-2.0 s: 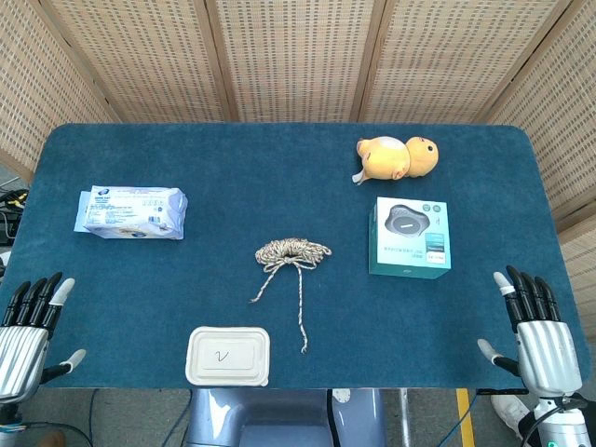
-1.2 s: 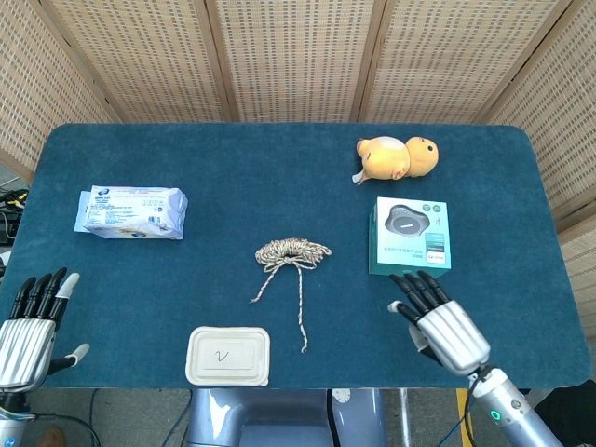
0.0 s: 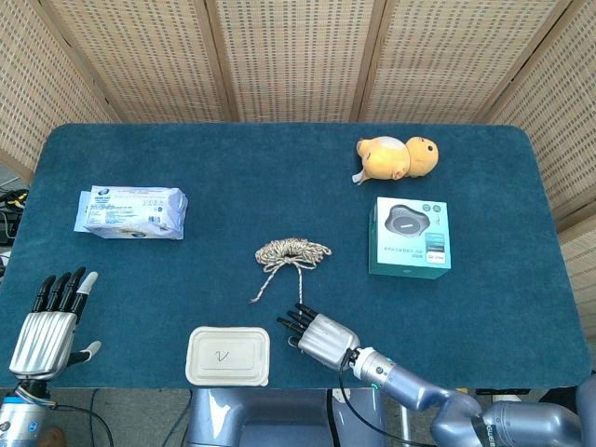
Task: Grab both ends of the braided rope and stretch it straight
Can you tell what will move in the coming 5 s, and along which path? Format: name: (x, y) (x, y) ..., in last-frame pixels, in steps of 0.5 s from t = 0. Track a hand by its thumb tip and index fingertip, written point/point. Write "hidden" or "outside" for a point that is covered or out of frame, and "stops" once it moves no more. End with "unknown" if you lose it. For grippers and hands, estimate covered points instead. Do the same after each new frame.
left robot hand: (99, 344)/(95, 274) (99, 344)/(96, 274) (100, 344)/(97, 274) (101, 345)/(98, 275) (101, 345)/(98, 275) (101, 345)/(98, 275) (101, 345)/(99, 275) (102, 343)/(101, 274) (117, 332)/(118, 269) (168, 303)/(179, 269) (214, 307)/(226, 283)
right robot hand: (304, 350)/(291, 341) (302, 350)/(292, 345) (322, 331)/(316, 324) (342, 309)/(334, 299) (347, 306)/(335, 287) (344, 307)/(333, 289) (341, 309)/(333, 296) (341, 308)/(336, 299) (344, 302)/(338, 292) stops

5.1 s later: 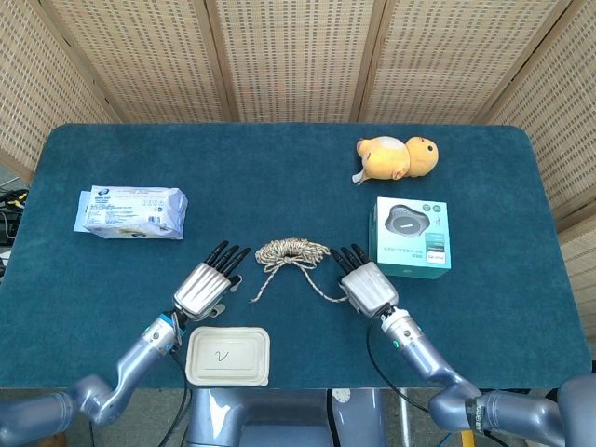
braided rope: (294, 260) (295, 259) (295, 259) (296, 259) (296, 259) (296, 259) (296, 259) (296, 258) (292, 256) (283, 256) (274, 259)
teal product box: (410, 237) (410, 237) (410, 237) (410, 237) (410, 237) (412, 237) (413, 237) (413, 237) (413, 237) (419, 234) (421, 233)
left robot hand: (223, 307)/(236, 286) (240, 305)/(248, 291) (249, 306)/(256, 296) (254, 307)/(261, 298) (256, 308)/(262, 299) (254, 306)/(260, 299) (253, 304)/(258, 297) (248, 300)/(252, 293) (203, 277)/(209, 269) (151, 261)/(156, 251) (127, 265)/(129, 232)
right robot hand: (348, 300)/(342, 290) (350, 299)/(343, 290) (352, 298)/(346, 290) (353, 298)/(348, 289) (355, 297)/(350, 288) (357, 296)/(351, 287) (358, 296)/(352, 287) (359, 295)/(353, 287) (371, 286)/(365, 277) (405, 275)/(398, 265) (429, 276)/(423, 245)

